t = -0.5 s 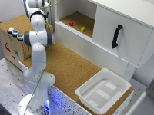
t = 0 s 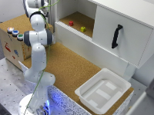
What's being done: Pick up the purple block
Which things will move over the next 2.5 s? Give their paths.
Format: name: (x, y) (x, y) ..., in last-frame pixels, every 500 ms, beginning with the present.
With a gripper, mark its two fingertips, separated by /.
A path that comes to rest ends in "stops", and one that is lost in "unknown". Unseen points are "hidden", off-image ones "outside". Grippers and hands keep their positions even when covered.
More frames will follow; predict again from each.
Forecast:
gripper: (45, 17)/(37, 15) (45, 16)/(36, 16) (45, 15)/(37, 17) (46, 19)/(39, 22) (48, 20)/(41, 22) (49, 21)/(42, 23)

